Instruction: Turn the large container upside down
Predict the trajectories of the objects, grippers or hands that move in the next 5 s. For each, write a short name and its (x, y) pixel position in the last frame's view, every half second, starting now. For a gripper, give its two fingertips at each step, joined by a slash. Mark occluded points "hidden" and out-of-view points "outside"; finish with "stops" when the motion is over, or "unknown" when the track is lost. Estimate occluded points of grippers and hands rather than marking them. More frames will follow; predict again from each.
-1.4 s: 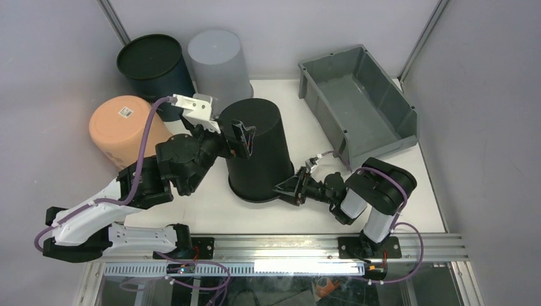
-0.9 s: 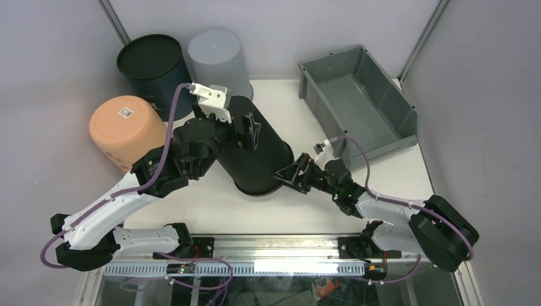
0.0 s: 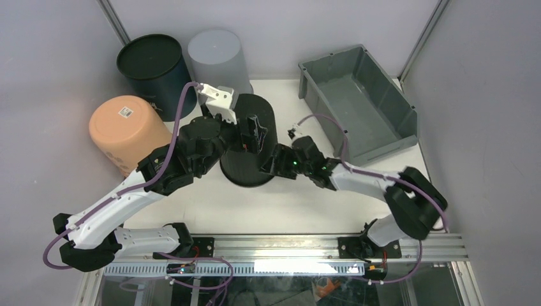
black bucket: (248, 140) (231, 126) (215, 123) (211, 123) stops
large gray crate: (357, 107) (357, 107) (357, 107) (358, 108) (358, 109) (358, 111) (332, 110) (292, 114) (283, 115) (295, 115) (303, 117)
robot's left gripper: (237, 121)/(265, 128) (234, 121)/(263, 128) (228, 122)/(256, 127) (230, 122)/(259, 128) (247, 128)/(274, 137) (249, 131)/(276, 139) (251, 132)/(278, 140) (249, 130)/(276, 137) (249, 129)/(276, 136) (260, 133)/(284, 143) (265, 136)/(289, 147)
robot's right gripper: (260, 170)/(273, 173) (242, 147)/(256, 147) (243, 133)/(258, 134) (286, 108)/(308, 105) (333, 124)/(356, 121) (330, 133)/(333, 133) (314, 118)/(317, 119) (299, 103)/(299, 105) (307, 111)/(305, 113) (332, 122)/(329, 124) (341, 118)/(339, 132)

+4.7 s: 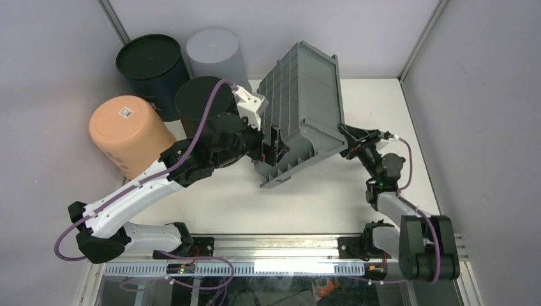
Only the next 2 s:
large gray crate: (300, 116) (305, 118) (312, 133) stops
robot's left gripper: (264, 135)/(288, 147) (265, 136)/(289, 147) (262, 137)/(286, 149) (259, 132)/(284, 142) (246, 123)/(272, 128)
robot's right gripper: (340, 123)/(333, 131) (341, 122)/(343, 138) (353, 125)/(365, 141) (378, 109)/(400, 125) (388, 119)/(414, 134)

